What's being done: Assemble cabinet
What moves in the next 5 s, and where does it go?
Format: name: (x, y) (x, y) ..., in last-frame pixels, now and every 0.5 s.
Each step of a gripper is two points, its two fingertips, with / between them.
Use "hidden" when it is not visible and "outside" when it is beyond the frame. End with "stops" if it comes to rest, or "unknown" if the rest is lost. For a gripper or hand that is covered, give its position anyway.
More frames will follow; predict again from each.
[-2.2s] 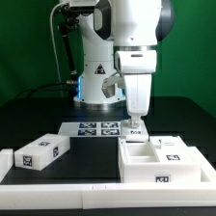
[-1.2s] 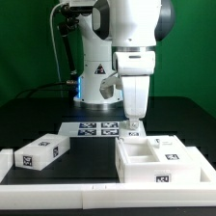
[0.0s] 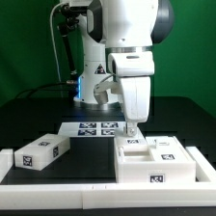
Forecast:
white cabinet door: (131, 138) (131, 139) (130, 147) (130, 150) stops
white cabinet body: (153, 162) (153, 161) (149, 161) stops
gripper: (131, 135)/(130, 134) (131, 135)/(131, 134) (130, 142)/(130, 141) (131, 149)/(130, 147) (133, 147)/(132, 143) (130, 139)/(131, 127) (137, 124)/(148, 114) (133, 124)/(151, 115) (125, 123)/(158, 118) (120, 126)/(158, 123) (119, 135)/(158, 134)

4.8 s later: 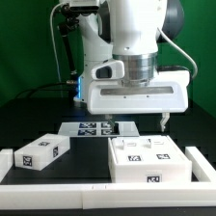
white cabinet door: (131, 150) (131, 150) (131, 150) (131, 150) (132, 149) (131, 147) (130, 143) (130, 137) (127, 138) (120, 139) (120, 141)
white cabinet body: (148, 162) (148, 162) (148, 162) (148, 162) (149, 161) (148, 158) (147, 155) (144, 147) (142, 144) (136, 144) (136, 146)
gripper: (119, 133)/(157, 132) (120, 135)/(159, 134) (112, 148)/(151, 146) (115, 158)/(154, 154) (125, 158)/(151, 156) (140, 156)/(141, 156) (137, 146)/(137, 146) (134, 120)/(134, 120) (136, 111)/(136, 111) (131, 102)/(131, 102) (131, 100)/(131, 100)

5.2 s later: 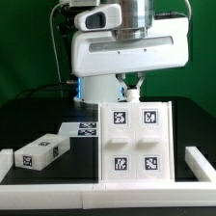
white cabinet door: (120, 142) (120, 155) stops
gripper: (130, 96)/(130, 96) (132, 95)/(132, 95) (122, 98)/(144, 95) (98, 105)/(136, 102) (74, 110)/(112, 106) (66, 111)/(103, 108) (54, 113)/(91, 111) (34, 122)/(68, 125) (35, 124)/(69, 127) (22, 136)/(57, 139) (22, 142)/(58, 146)

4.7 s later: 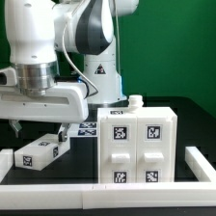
white rectangular cabinet top block: (43, 151) (43, 151) (45, 151) (48, 151) (53, 145) (72, 117) (88, 95) (90, 92) (100, 86) (110, 86) (114, 82)
gripper: (22, 137)/(58, 140) (21, 144)/(58, 147) (31, 150)/(68, 153) (36, 151)/(62, 152) (41, 144)/(68, 145) (60, 119)/(88, 118) (76, 94)/(105, 93) (76, 96)/(105, 95) (87, 84)/(118, 82) (94, 87)/(127, 85) (97, 80)/(131, 77)

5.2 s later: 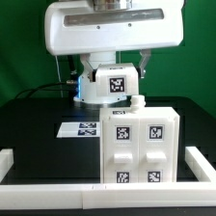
white cabinet door: (123, 155) (123, 155) (123, 155) (123, 154) (123, 154) (123, 154) (123, 154) (121, 153) (123, 152) (124, 149) (129, 146)
white cabinet body: (139, 150) (139, 150) (139, 149) (139, 149) (138, 148) (139, 148) (139, 148) (138, 148) (139, 147) (143, 146) (150, 145)
white rectangular cabinet top block: (117, 79) (132, 87) (138, 90) (140, 93) (139, 96) (139, 96) (138, 96) (134, 96) (139, 95) (144, 94) (152, 92)
gripper: (98, 80)/(133, 77) (111, 90)/(147, 87) (118, 90)/(153, 88) (120, 95)/(155, 92) (119, 97)/(154, 95) (120, 97)/(154, 95) (120, 97)/(155, 95) (123, 95)/(156, 97) (131, 93)/(157, 99) (138, 92)/(158, 100) (151, 90)/(161, 100)

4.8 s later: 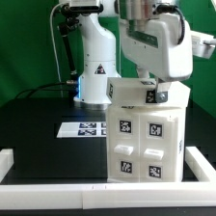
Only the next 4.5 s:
white cabinet door: (126, 147) (133, 144) (137, 143) stops
white cabinet body: (145, 146) (156, 145) (162, 144) stops
white rectangular cabinet top block: (148, 93) (157, 92) (160, 92) (163, 92) stops
gripper: (145, 91)/(159, 100) (159, 90)/(162, 100) (168, 88)/(166, 102) (177, 76)/(178, 88) (178, 74)/(182, 85) (167, 72)/(206, 77) (160, 75)/(211, 74) (164, 77)/(210, 72) (160, 79)/(194, 70) (167, 87)/(180, 75)

